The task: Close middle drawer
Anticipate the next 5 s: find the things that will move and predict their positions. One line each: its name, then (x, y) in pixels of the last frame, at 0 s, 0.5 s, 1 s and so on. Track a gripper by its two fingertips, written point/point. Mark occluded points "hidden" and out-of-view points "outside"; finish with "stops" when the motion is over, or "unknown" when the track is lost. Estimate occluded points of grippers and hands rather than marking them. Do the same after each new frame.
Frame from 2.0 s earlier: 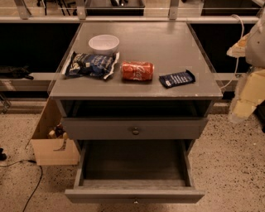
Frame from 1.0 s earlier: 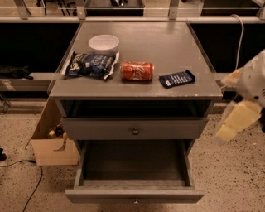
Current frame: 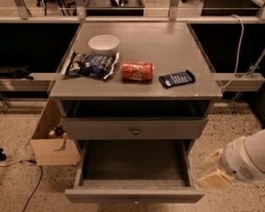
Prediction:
robot gripper with yellow fingers: (195, 183)/(200, 166) (201, 175)/(206, 156) (198, 176)/(202, 157) (193, 199)/(197, 179) (194, 205)/(198, 176) (192, 210)/(196, 191) (186, 210)/(192, 210) (187, 210)/(190, 210) (199, 210)/(201, 210) (194, 210)/(193, 203) (183, 210)/(182, 204)

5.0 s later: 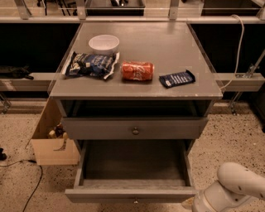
grey wooden drawer with metal knob: (135, 171) (135, 171) (135, 171) (135, 171) (135, 171) (135, 171) (135, 171) (135, 171) (135, 171) (135, 167) (135, 162)
robot gripper with yellow fingers: (183, 210)/(182, 204) (174, 210)/(172, 200) (168, 210)/(167, 205) (165, 210)/(165, 209) (163, 210)/(163, 205) (169, 210)/(167, 198) (174, 210)/(172, 196) (174, 210)/(173, 200) (173, 210)/(173, 200) (165, 210)/(166, 196) (163, 210)/(166, 188)

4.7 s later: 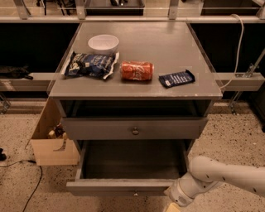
grey wooden drawer with metal knob: (135, 164) (135, 160) (135, 159) (135, 157) (135, 149) (135, 145) (135, 143) (135, 140) stops
robot gripper with yellow fingers: (162, 210)/(164, 193) (164, 210)/(166, 186) (164, 210)/(167, 184) (161, 209)/(164, 184) (155, 200)/(157, 184) (153, 201)/(158, 179) (151, 200)/(159, 169) (146, 189)/(155, 160) (147, 186)/(153, 164) (147, 179)/(150, 167) (149, 171)/(152, 162)

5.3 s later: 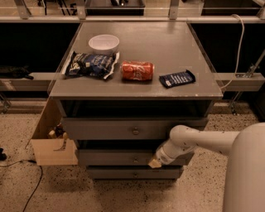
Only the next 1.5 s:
robot gripper with yellow fingers: (150, 165)/(152, 159) (150, 165)/(152, 159) (148, 172)/(153, 157) (146, 180)/(154, 155)

